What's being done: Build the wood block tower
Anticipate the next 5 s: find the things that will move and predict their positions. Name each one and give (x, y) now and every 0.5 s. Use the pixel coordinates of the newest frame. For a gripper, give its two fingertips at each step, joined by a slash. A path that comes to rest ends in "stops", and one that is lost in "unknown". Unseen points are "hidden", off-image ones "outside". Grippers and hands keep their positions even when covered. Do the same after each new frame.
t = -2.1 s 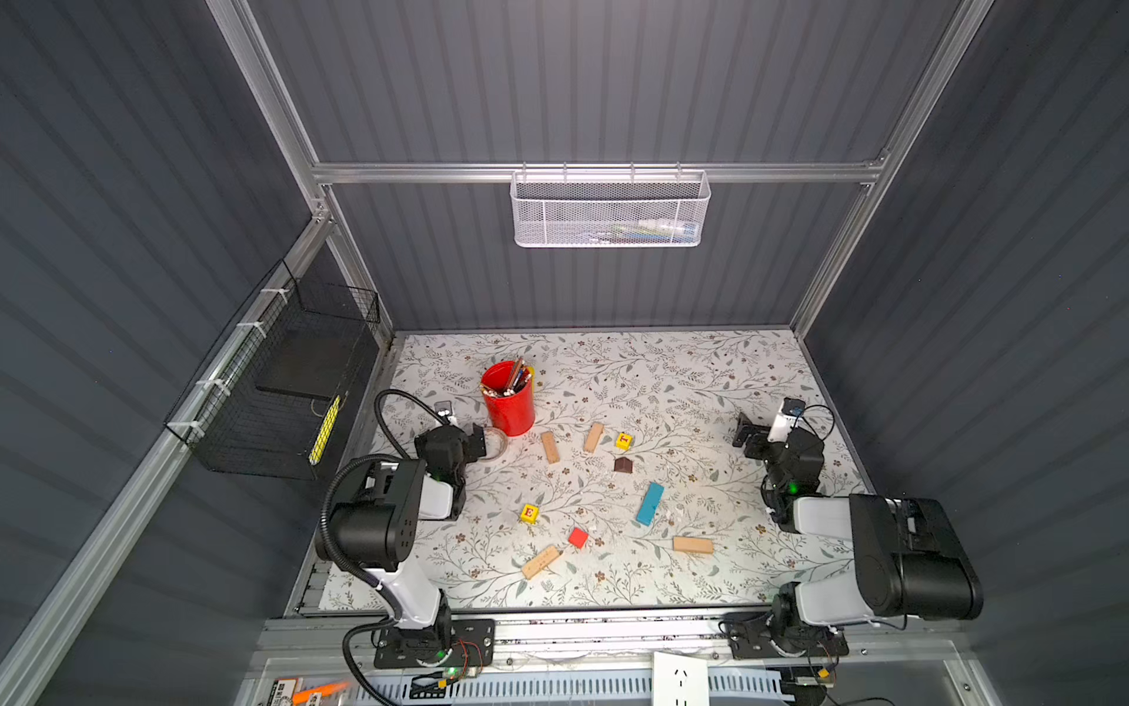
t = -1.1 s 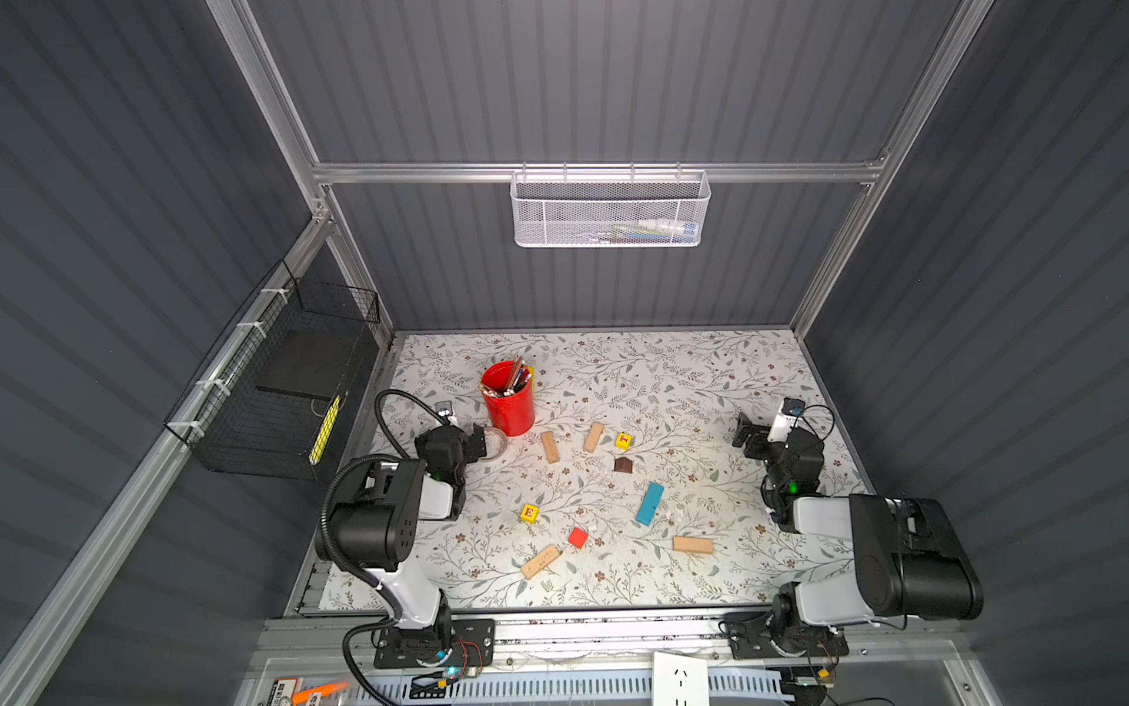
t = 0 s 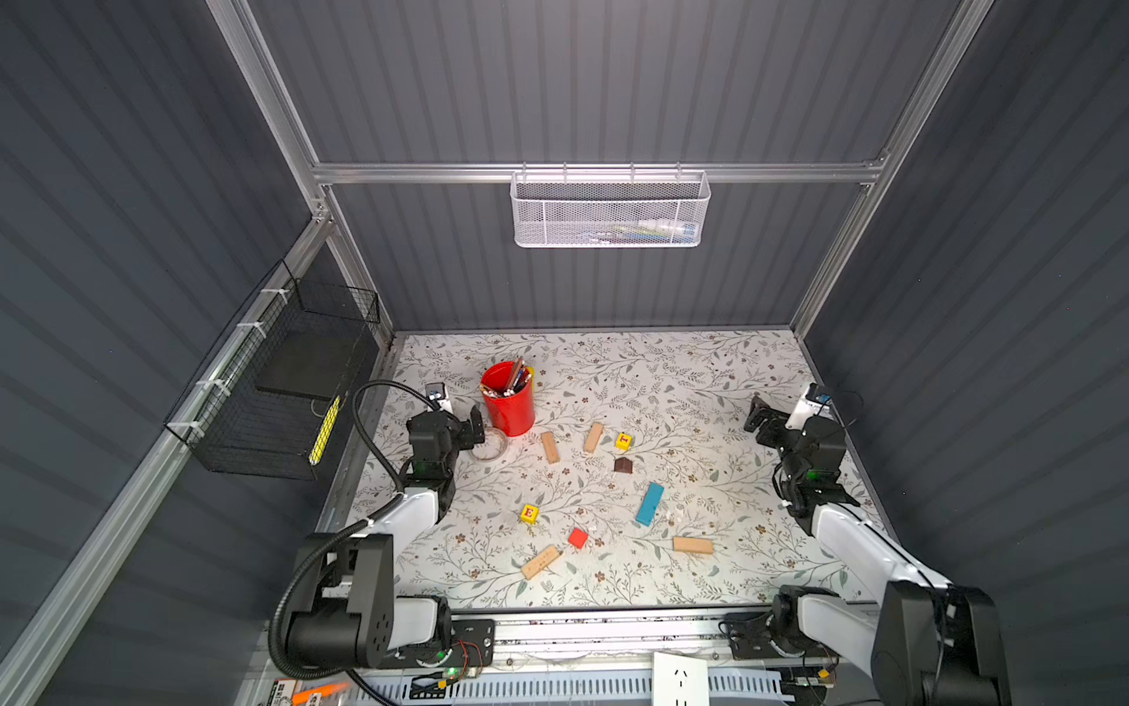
robot's left gripper: (430, 412)/(474, 408) (429, 418)/(470, 403) (461, 444)/(500, 428) (511, 466)/(550, 457) (536, 459)/(564, 454) (546, 453)/(563, 450) (554, 452)/(563, 451) (566, 473)/(576, 471) (570, 481)/(582, 480) stops
robot's right gripper: (754, 399)/(796, 412) (744, 408)/(778, 429) (691, 423)/(727, 436) (641, 457)/(679, 464) (629, 455)/(667, 463) stops

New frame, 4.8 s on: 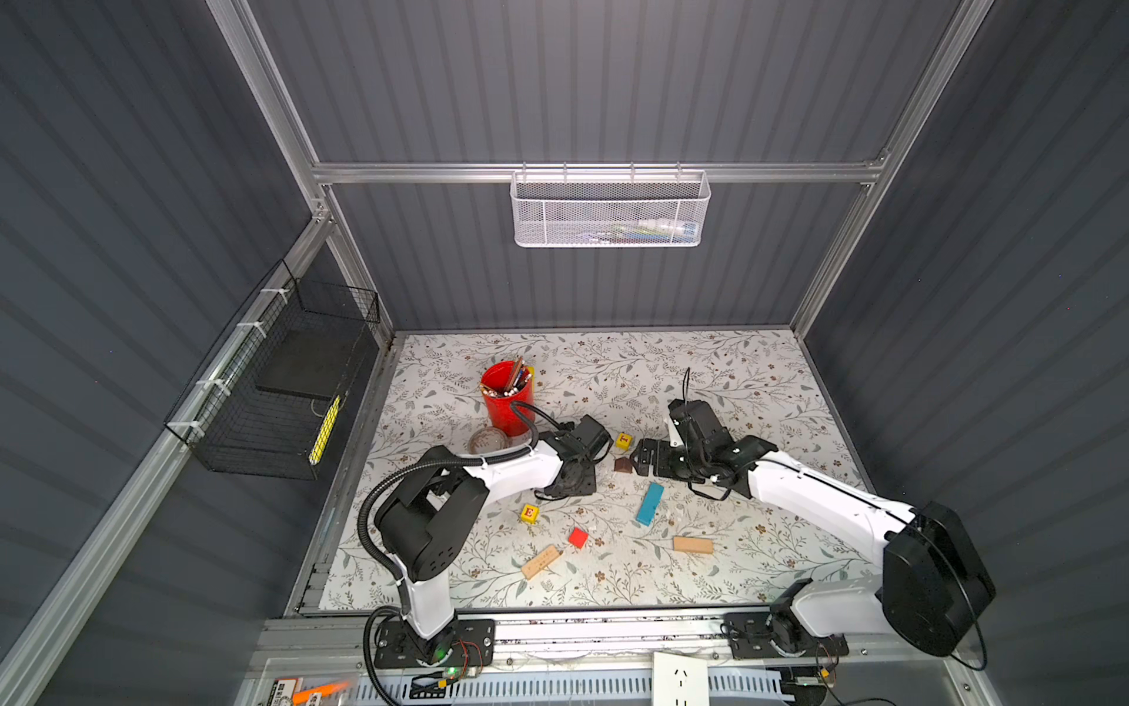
robot's left gripper: (568, 487)/(585, 485) (556, 463)/(581, 461) (522, 457)/(558, 452) (512, 453)/(556, 447) (508, 453)/(553, 447) (508, 457)/(553, 451) (508, 457)/(553, 449) (509, 475)/(552, 464) stops
robot's right gripper: (631, 459)/(670, 465) (617, 444)/(656, 450) (585, 432)/(621, 436) (580, 431)/(606, 435) (583, 435)/(603, 438) (585, 437)/(598, 438) (588, 441)/(599, 441) (590, 461)/(601, 460) (588, 474)/(599, 474) stops

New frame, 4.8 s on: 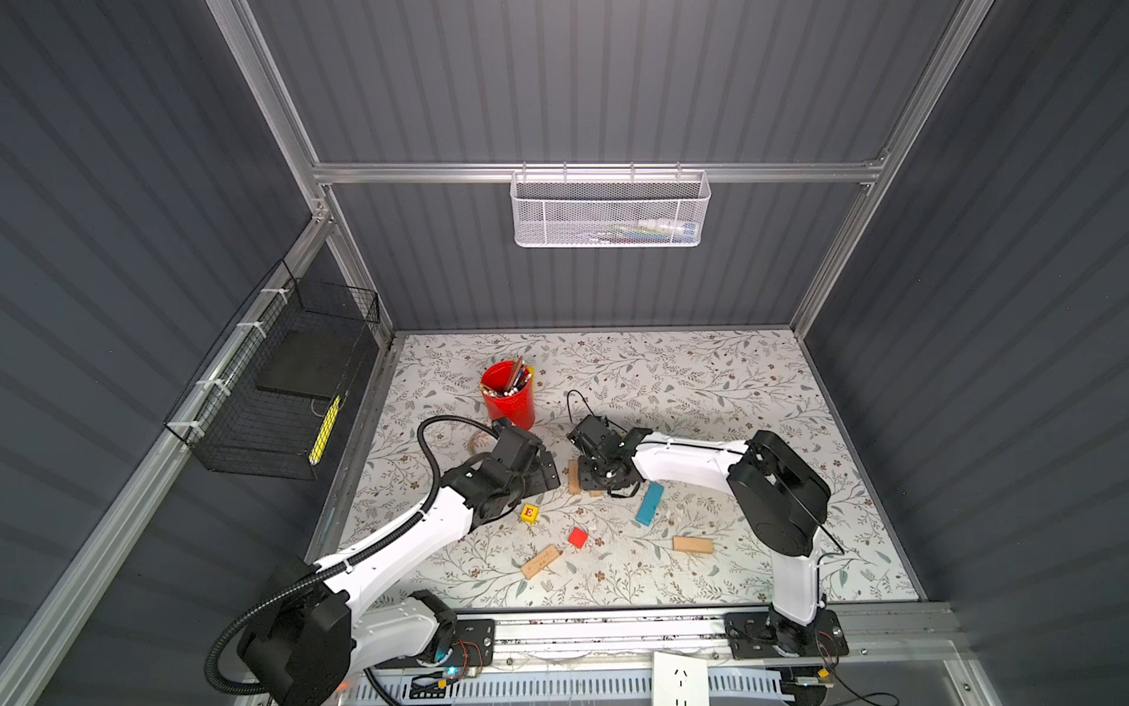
robot's left gripper: (512, 480)/(553, 467) (532, 476)/(562, 466) (548, 478)/(567, 472) (552, 483)/(568, 477) (554, 486)/(568, 481) (560, 484)/(570, 480) (567, 482)/(575, 479) (570, 481)/(576, 479) (568, 479)/(579, 476) (549, 469)/(567, 466) (532, 510)/(558, 511)
robot's right gripper: (584, 479)/(599, 479) (591, 477)/(606, 478) (593, 485)/(604, 487) (591, 482)/(597, 483) (588, 477)/(593, 479) (588, 478)/(592, 479) (588, 479)/(593, 480) (587, 480)/(591, 481) (586, 480)/(598, 482) (592, 464)/(613, 466) (604, 505)/(634, 501)

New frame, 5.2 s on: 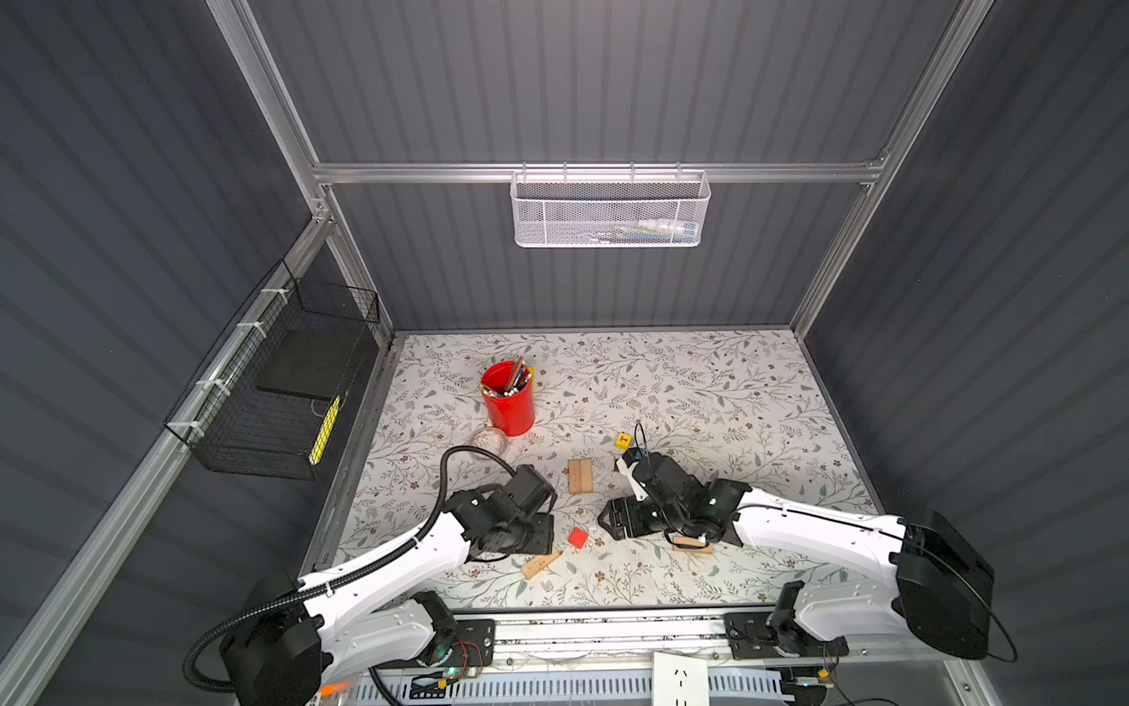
plain wooden block: (540, 561) (540, 561) (541, 568) (543, 566) hidden hidden hidden hidden (575, 469) stops
robot's left gripper: (522, 536)/(552, 537) (529, 552)/(560, 557) (537, 564)/(554, 568) (539, 563)/(550, 565) (553, 528)/(564, 529) (564, 484)/(575, 484) (574, 472)/(584, 472) stops
robot's right gripper: (599, 520)/(631, 514) (595, 519)/(628, 513) (598, 518)/(632, 513) (599, 515)/(634, 511) (607, 499)/(643, 500) (613, 484)/(650, 488) stops

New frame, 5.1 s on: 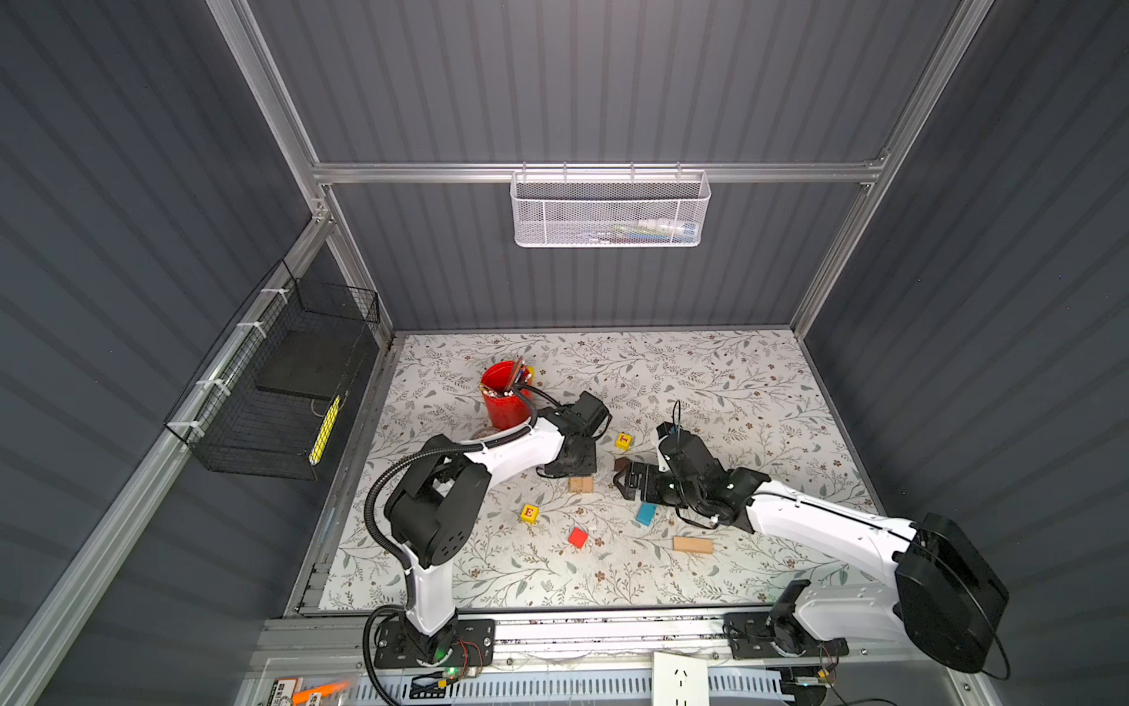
plain wooden block: (693, 545) (693, 545) (693, 545) (693, 545) (693, 545) (693, 545) hidden hidden (660, 540) (654, 543) (652, 548)
robot's left gripper: (569, 469)/(583, 468) (570, 470)/(583, 469) (569, 470)/(582, 469) (568, 471)/(583, 469) (565, 460)/(587, 458) (570, 474)/(599, 475) (560, 472)/(592, 474) (540, 475)/(573, 475) (528, 477)/(562, 473) stops
robot's right gripper: (615, 480)/(652, 486) (614, 480)/(650, 486) (614, 480)/(650, 486) (614, 480)/(650, 486) (632, 487)/(671, 494) (673, 521)/(718, 534) (665, 538)/(709, 549) (623, 541)/(662, 543) (637, 541)/(665, 529) (631, 545)/(653, 534) (635, 550)/(653, 539)

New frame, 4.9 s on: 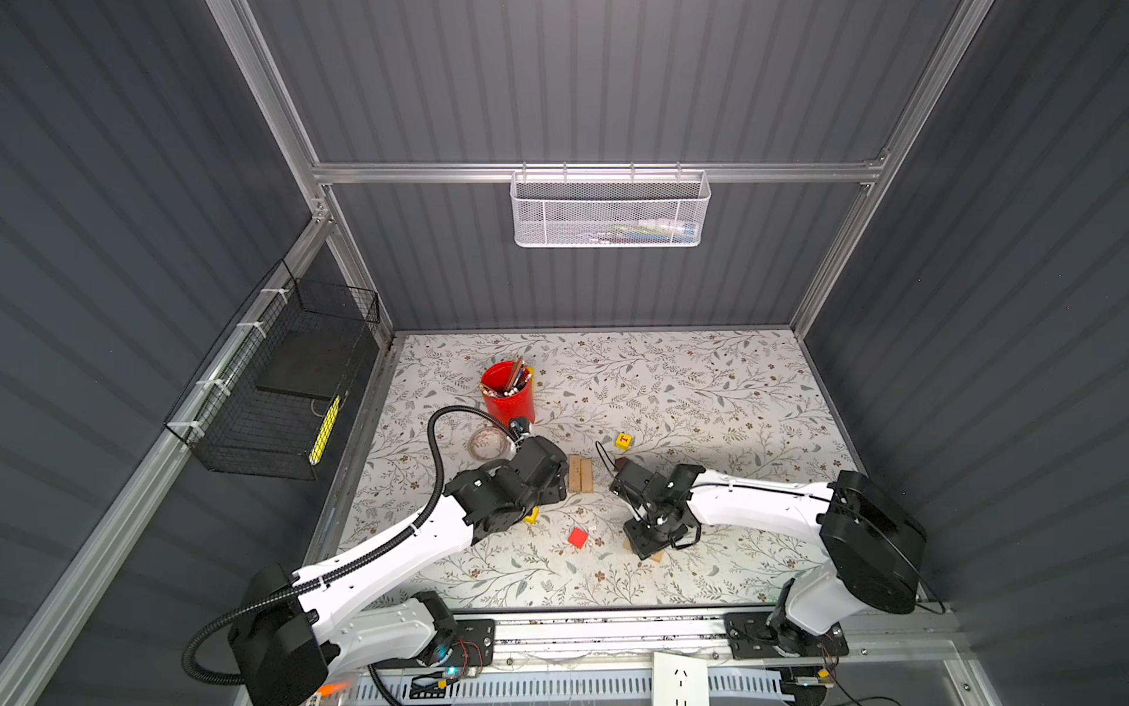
plain wooden block: (653, 547) (651, 551) (647, 552) (629, 524) (611, 496) (596, 473) stops
robot's left gripper: (525, 478)/(560, 473) (524, 481)/(558, 475) (519, 487)/(553, 480) (522, 479)/(549, 470) (528, 473)/(552, 463) (527, 475)/(551, 465) (528, 477)/(551, 467) (528, 477)/(552, 467) (529, 478)/(552, 468) (546, 481)/(565, 473) (560, 480)/(575, 473)
robot's right gripper: (635, 550)/(654, 540) (632, 557)/(651, 544) (636, 553)/(646, 547) (610, 518)/(621, 515) (597, 482)/(608, 482) (589, 473)/(599, 474) stops

